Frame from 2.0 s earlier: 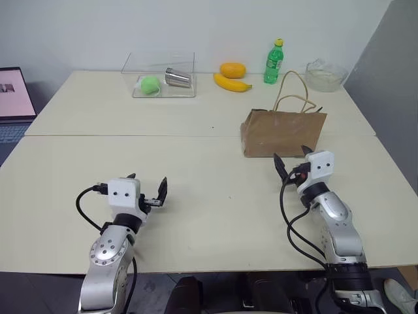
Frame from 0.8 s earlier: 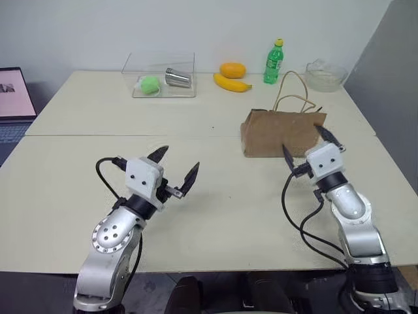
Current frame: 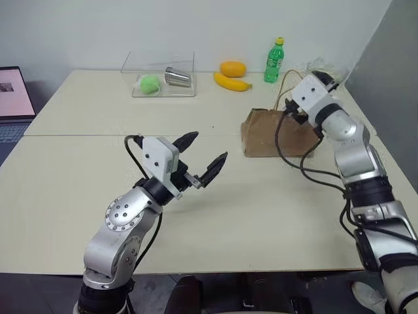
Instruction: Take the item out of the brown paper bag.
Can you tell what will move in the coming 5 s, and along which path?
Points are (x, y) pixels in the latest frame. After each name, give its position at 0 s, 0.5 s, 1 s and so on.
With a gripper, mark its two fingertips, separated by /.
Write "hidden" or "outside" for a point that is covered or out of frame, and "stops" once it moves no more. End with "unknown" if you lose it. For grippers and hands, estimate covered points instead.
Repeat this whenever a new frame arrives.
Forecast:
brown paper bag: (283, 132) (283, 132) (283, 130) (272, 125) (245, 123) (220, 122) (226, 124) stops
left gripper: (199, 132)/(227, 152) (202, 134)/(231, 154) (203, 134)/(231, 154) (198, 134)/(227, 153) (190, 135)/(220, 152) (184, 135)/(214, 151) (182, 133)/(213, 150) (183, 132)/(214, 148) (184, 132)/(214, 148) (185, 131)/(215, 147) (181, 137)/(211, 154)
right gripper: (286, 97)/(312, 71) (290, 85)/(306, 72) (292, 72)/(295, 70) (278, 66)/(280, 64) (249, 66)/(251, 64) (223, 68)/(225, 65) (223, 72)/(225, 69) (226, 77)/(228, 75) (226, 76)/(232, 69) (227, 74)/(236, 63) (227, 91)/(238, 70)

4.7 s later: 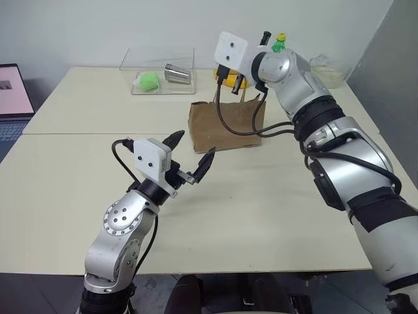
left gripper: (185, 131)/(216, 147) (179, 141)/(208, 159) (173, 152)/(201, 171) (147, 142)/(174, 159) (182, 144)/(198, 156) (197, 149)/(202, 153) (193, 146)/(195, 148) (186, 142)/(188, 144) (176, 97)/(181, 101) (188, 96)/(190, 98) (205, 136)/(207, 139)
right gripper: (225, 76)/(236, 60) (228, 102)/(239, 78) (232, 127)/(242, 96) (238, 173)/(250, 142) (244, 181)/(259, 152) (246, 181)/(264, 153) (246, 181)/(263, 153) (245, 181)/(262, 152) (240, 178)/(258, 149) (243, 176)/(262, 148) (252, 178)/(273, 150)

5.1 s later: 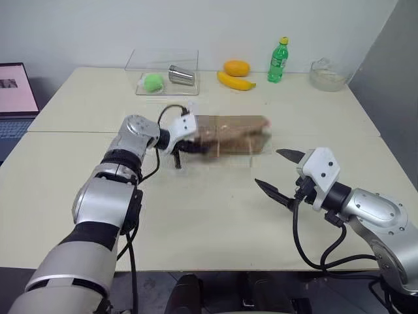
brown paper bag: (231, 135) (233, 158) (233, 158) (233, 158) (233, 156) (234, 149) (235, 144) (236, 139) (236, 135) (236, 143) (236, 147)
left gripper: (208, 147)/(210, 150) (199, 186)/(200, 190) (212, 179)/(209, 201) (234, 184)/(230, 200) (240, 173)/(239, 180) (241, 153)/(243, 156) (241, 133)/(243, 135) (238, 103)/(240, 105) (234, 73)/(236, 75) (238, 89)/(240, 91) (240, 97)/(242, 100)
right gripper: (255, 179)/(276, 150) (257, 181)/(277, 152) (251, 200)/(268, 168) (252, 215)/(266, 184) (250, 226)/(261, 193) (232, 218)/(240, 187) (225, 208)/(230, 187) (231, 206)/(235, 194) (238, 203)/(239, 200) (242, 201)/(245, 187) (241, 182)/(251, 158)

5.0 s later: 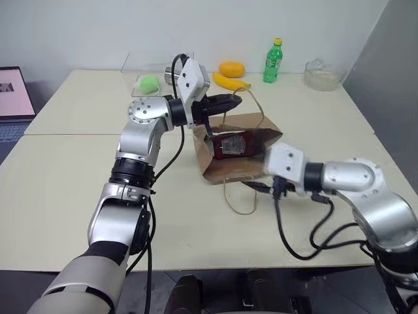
brown paper bag: (236, 147) (234, 147) (232, 146) (229, 145) (230, 145) (229, 142) (228, 139) (227, 134) (227, 131) stops
red ketchup bottle: (231, 145) (230, 146) (229, 146) (226, 146) (226, 147) (225, 150) (226, 149) (245, 118) (290, 124) (307, 141) (306, 147)
left gripper: (240, 97)/(242, 100) (238, 94)/(240, 97) (235, 90)/(237, 93) (233, 90)/(235, 92) (229, 91)/(231, 93) (227, 91)/(229, 94) (226, 91)/(228, 94) (219, 89)/(221, 92) (217, 86)/(219, 89) (217, 85)/(219, 87) (214, 81)/(217, 86)
right gripper: (241, 182)/(251, 158) (234, 171)/(241, 147) (227, 159)/(230, 136) (222, 157)/(224, 135) (223, 157)/(225, 136) (222, 162)/(224, 139) (224, 164)/(226, 135) (240, 143)/(244, 108) (284, 141)/(292, 115) (305, 151)/(313, 123) (266, 168)/(281, 138)

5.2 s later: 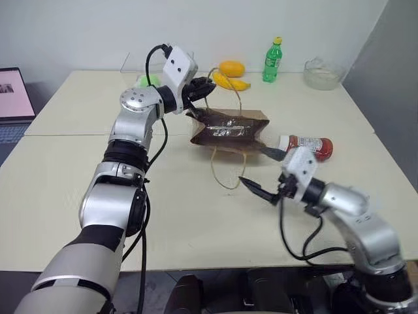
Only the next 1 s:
brown paper bag: (229, 131) (226, 128) (234, 118)
left gripper: (211, 79)/(216, 85) (183, 60)/(203, 86) (167, 56)/(189, 79)
right gripper: (238, 177)/(259, 148) (233, 153)/(255, 128) (229, 145)/(251, 120)

